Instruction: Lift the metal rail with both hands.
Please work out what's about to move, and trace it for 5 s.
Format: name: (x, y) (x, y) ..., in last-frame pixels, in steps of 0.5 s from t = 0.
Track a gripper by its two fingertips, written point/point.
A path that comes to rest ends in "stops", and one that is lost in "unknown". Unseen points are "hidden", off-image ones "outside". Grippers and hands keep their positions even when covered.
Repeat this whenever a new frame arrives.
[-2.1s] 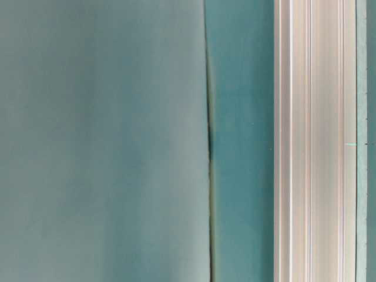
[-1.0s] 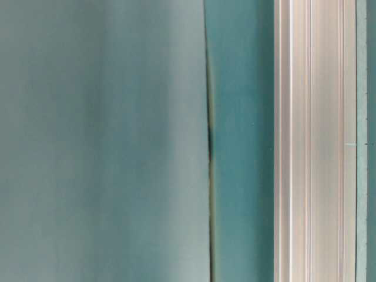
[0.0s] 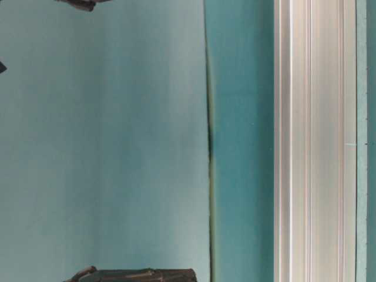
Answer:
aluminium rail: (316, 143) (316, 143) (316, 143) (316, 143) (316, 143) (316, 143) (316, 143) (310, 142) (261, 142) (169, 146) (89, 147)
left gripper: (193, 274)/(197, 281) (196, 274)/(200, 281) (224, 276)/(229, 281) (253, 278)/(259, 281) (294, 274)/(305, 281) (322, 273)/(336, 281) (328, 277)/(340, 281) (323, 277)/(335, 281) (314, 277)/(326, 281) outside outside
right gripper: outside (198, 1)/(203, 0) (229, 3)/(235, 0) (260, 5)/(267, 0) (300, 7)/(310, 0) (326, 6)/(339, 0) (328, 3)/(340, 0) (323, 1)/(335, 0) (274, 1)/(286, 0) (182, 2)/(193, 0) (97, 2)/(106, 0)

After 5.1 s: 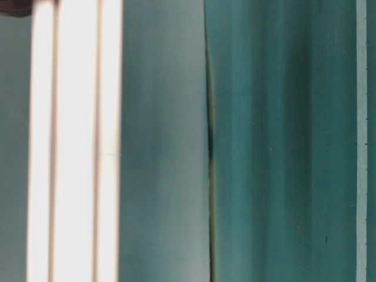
aluminium rail: (75, 147) hidden hidden hidden hidden (110, 143) (183, 144) (270, 145) (297, 143) (311, 140) (316, 140)
left gripper: outside outside outside outside outside outside outside (305, 278)/(317, 281) (314, 276)/(327, 281) (325, 274)/(339, 281) (329, 274)/(342, 281)
right gripper: (82, 2)/(91, 0) outside outside outside outside (112, 0)/(120, 0) (187, 3)/(196, 0) (277, 6)/(288, 0) (307, 4)/(318, 0) (322, 1)/(334, 0) (328, 0)/(340, 0)

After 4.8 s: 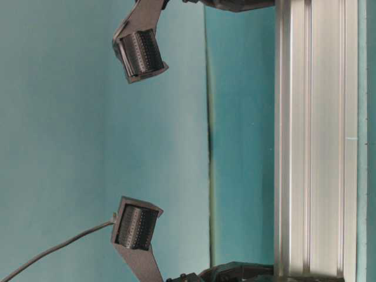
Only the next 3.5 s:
left gripper: (329, 273)/(343, 281) (329, 275)/(342, 281) (328, 276)/(341, 281) (328, 280)/(341, 281) (328, 280)/(341, 281) outside outside outside
right gripper: (328, 0)/(340, 0) (328, 1)/(339, 0) (327, 3)/(339, 0) (327, 4)/(338, 0) (330, 4)/(341, 0) (229, 5)/(235, 0) (124, 3)/(126, 0) (79, 4)/(81, 0)

